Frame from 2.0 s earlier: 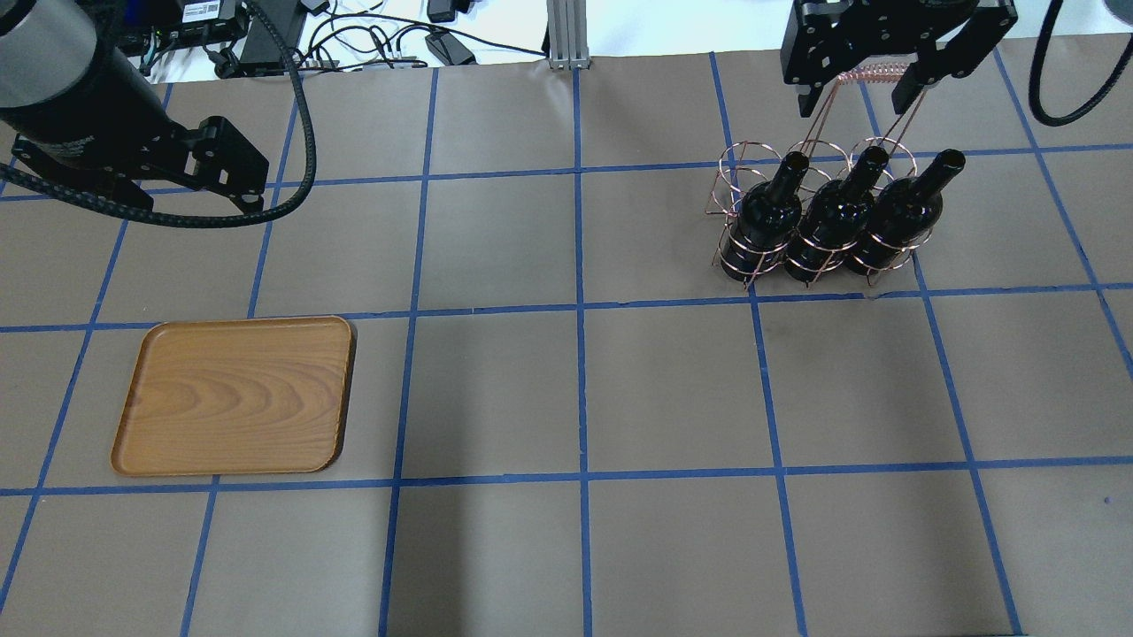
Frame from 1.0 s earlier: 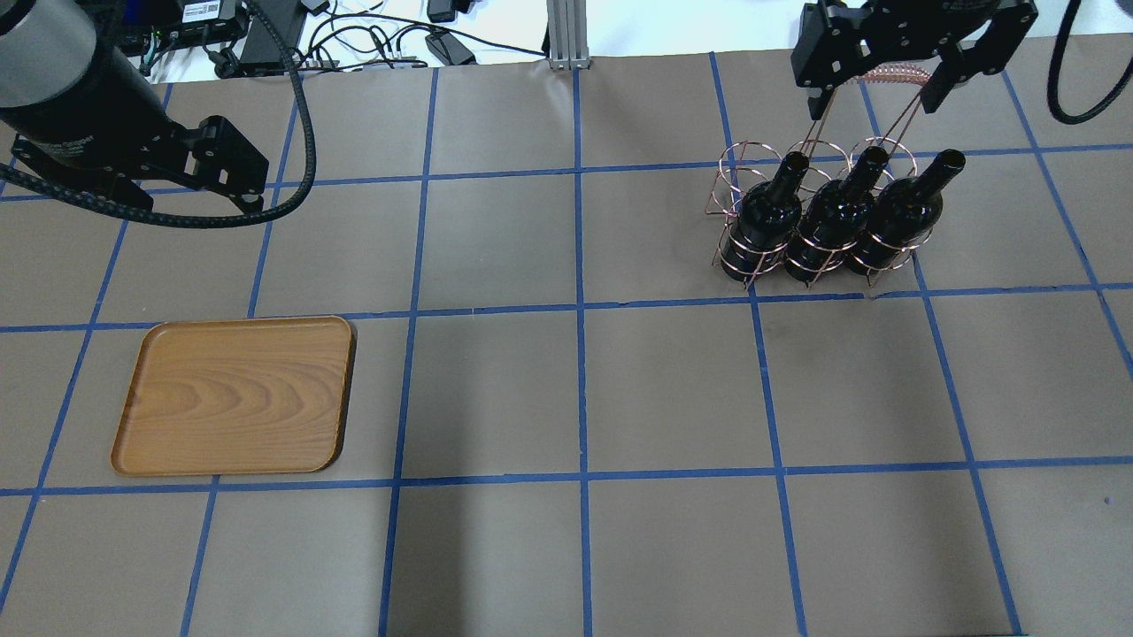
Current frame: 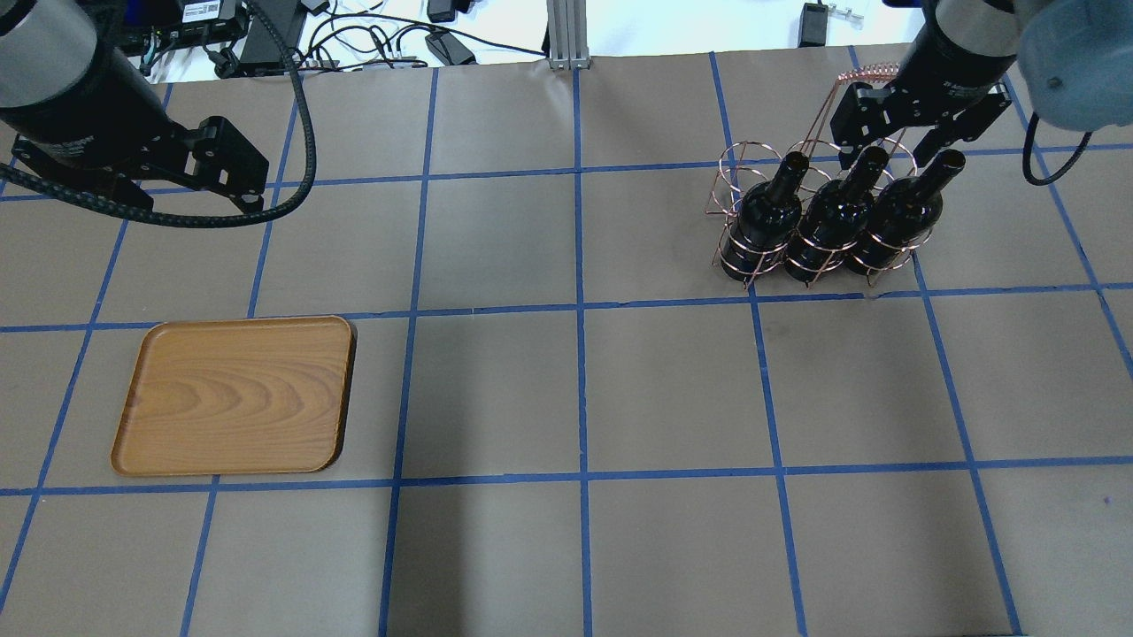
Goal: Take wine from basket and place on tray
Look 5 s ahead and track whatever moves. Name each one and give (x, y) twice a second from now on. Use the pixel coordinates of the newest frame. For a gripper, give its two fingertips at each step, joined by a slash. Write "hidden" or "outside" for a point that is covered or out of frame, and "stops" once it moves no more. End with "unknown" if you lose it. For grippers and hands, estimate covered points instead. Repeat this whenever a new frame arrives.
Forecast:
dark wine bottle: (836, 218) (836, 218) (837, 215) (841, 205) (843, 197) (819, 199) (669, 252) (581, 288) (560, 296) stops
robot's right gripper: (849, 159)/(919, 158) (842, 167)/(902, 166) (840, 173)/(893, 173) (851, 177)/(884, 176) (873, 145)/(902, 145) (910, 111)/(949, 111) (656, 201)/(692, 204) (549, 254)/(579, 257) (536, 272)/(564, 274) (528, 261)/(566, 266) (577, 179)/(665, 178)

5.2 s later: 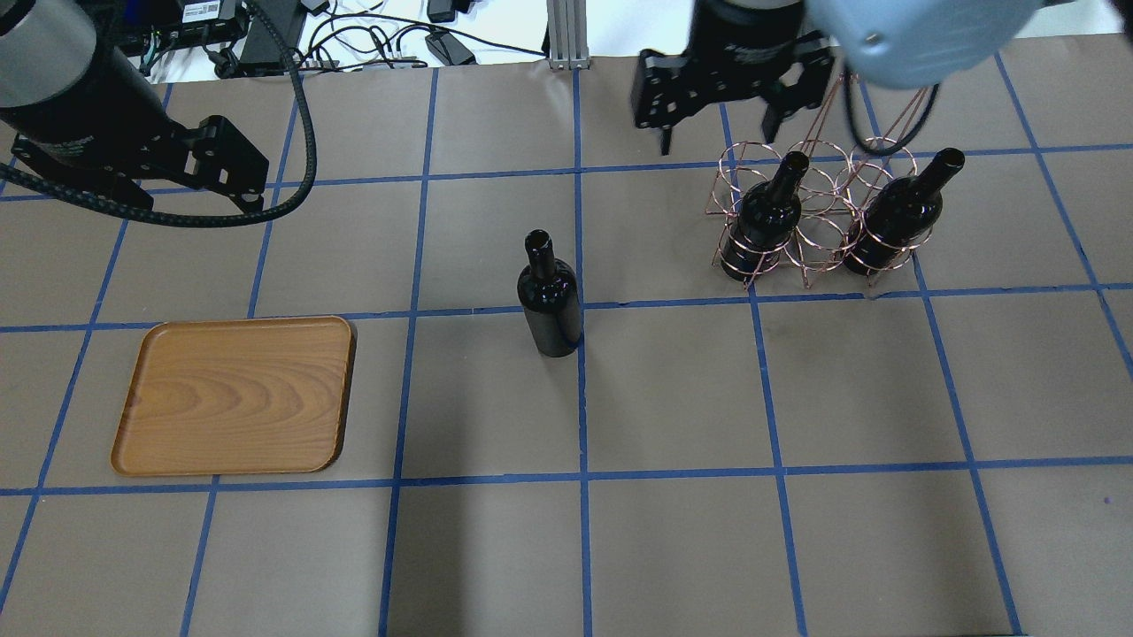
dark wine bottle: (551, 299) (551, 299) (551, 299) (551, 299) (551, 299) (551, 299) (551, 299) (551, 299) (492, 304) (388, 299) (264, 332)
robot's left gripper: (146, 207)/(251, 206) (147, 207)/(251, 206) (154, 208)/(258, 206) (247, 186)/(344, 173) (399, 203)/(487, 190) (467, 221)/(547, 209) (505, 241)/(577, 233) (528, 256)/(557, 253) (492, 252)/(522, 251) (294, 238)/(327, 239) (112, 294)/(144, 295)
robot's right gripper: (659, 148)/(753, 139) (777, 158)/(875, 142) (782, 165)/(880, 148) (782, 165)/(880, 148) (778, 169)/(875, 154) (777, 171)/(874, 155) stops

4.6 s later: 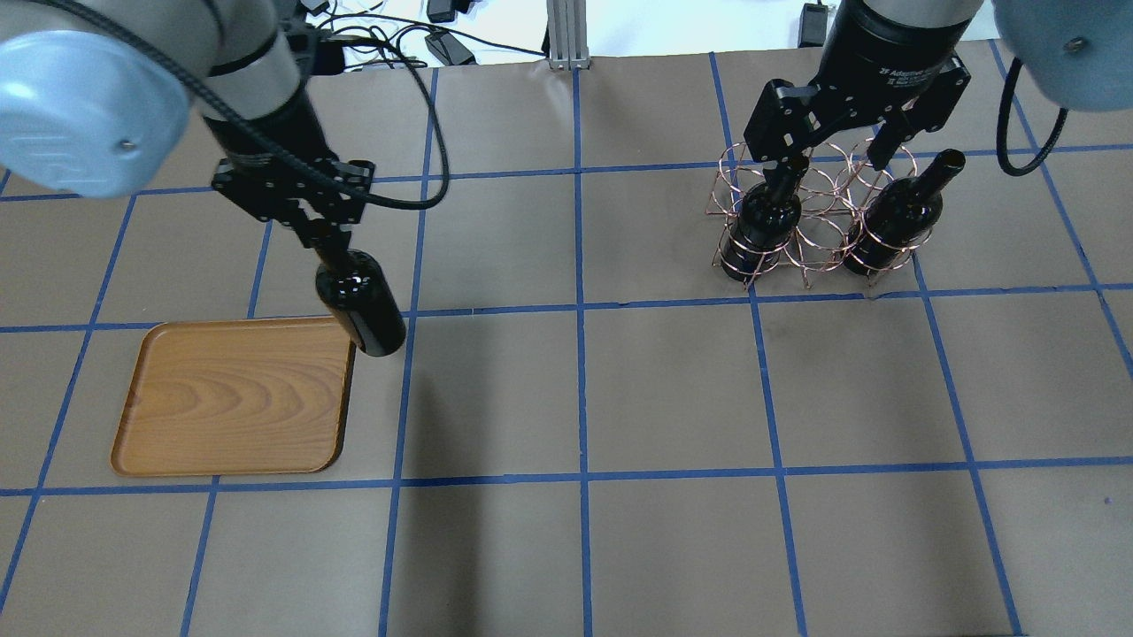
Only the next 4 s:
dark wine bottle: (358, 296) (233, 345) (179, 370) stops
robot's left gripper: (238, 240)/(271, 241) (92, 313)/(124, 313) (80, 330)/(111, 329) (84, 322)/(113, 320) (66, 320)/(127, 318) (35, 262)/(127, 258) (138, 174)/(245, 154) (228, 159)/(332, 143) (232, 141)/(336, 127)

